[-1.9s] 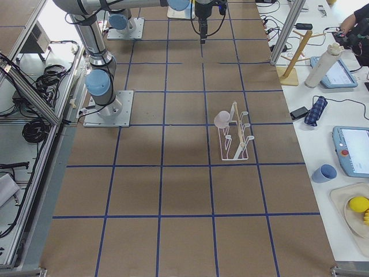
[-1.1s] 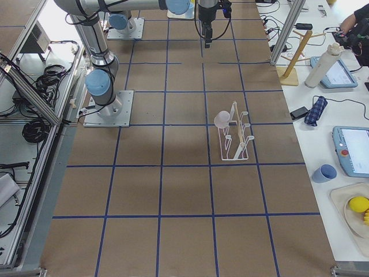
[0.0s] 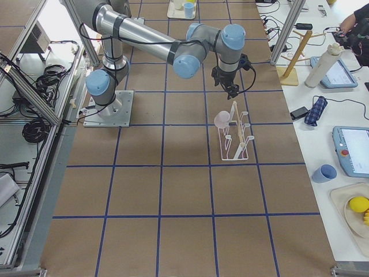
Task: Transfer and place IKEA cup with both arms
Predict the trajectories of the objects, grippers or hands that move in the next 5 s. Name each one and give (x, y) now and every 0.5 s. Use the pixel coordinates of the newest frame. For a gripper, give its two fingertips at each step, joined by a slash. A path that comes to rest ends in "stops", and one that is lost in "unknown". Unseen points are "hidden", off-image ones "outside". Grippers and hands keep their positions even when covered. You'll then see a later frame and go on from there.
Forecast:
pale pink cup: (222, 119) (222, 119) (222, 119) (222, 119) (222, 119) (223, 115) (224, 112) (220, 97) (209, 73) (199, 52) hidden
robot's left gripper: outside outside outside outside outside outside outside outside outside outside (195, 1)/outside
robot's right gripper: (217, 88)/(229, 100) (216, 104)/(230, 115) (217, 108)/(231, 118) (216, 111)/(230, 121) (217, 112)/(229, 122) (219, 113)/(228, 121) (220, 107)/(230, 114) (215, 91)/(226, 98) (210, 66)/(218, 76) (197, 43)/(203, 55) (191, 27)/(197, 39)

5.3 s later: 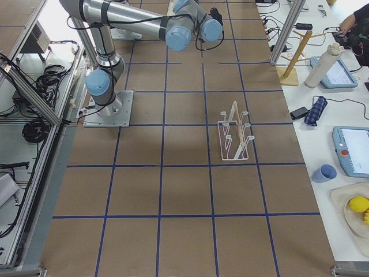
robot's left gripper: (196, 8)/outside (194, 19)/(200, 4) (193, 21)/(199, 5) (193, 22)/(198, 5) (193, 20)/(197, 6) (194, 17)/(196, 9) (195, 14)/(195, 13) (195, 13)/(195, 12) (192, 16)/(192, 15) (183, 21)/(183, 21) (180, 12)/(180, 12)
robot's right gripper: (191, 21)/(196, 33) (191, 10)/(197, 21) (192, 4)/(198, 16) (191, 2)/(197, 13) (191, 2)/(197, 13) (191, 2)/(197, 13) (191, 2)/(197, 14) (191, 0)/(200, 16) (192, 5)/(201, 21) (185, 19)/(193, 36) (186, 37)/(192, 53)

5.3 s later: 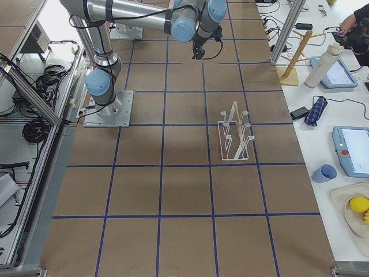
robot's left gripper: (179, 5)/(178, 5) (178, 4)/(178, 4) (177, 6)/(177, 6) (177, 7)/(176, 7) (176, 8)/(176, 8) (176, 8)/(175, 9) (177, 7)/(174, 8) (178, 1)/(174, 3) outside outside outside
robot's right gripper: (188, 42)/(193, 57) (192, 43)/(196, 56) (198, 35)/(201, 46) (202, 34)/(203, 45) stops

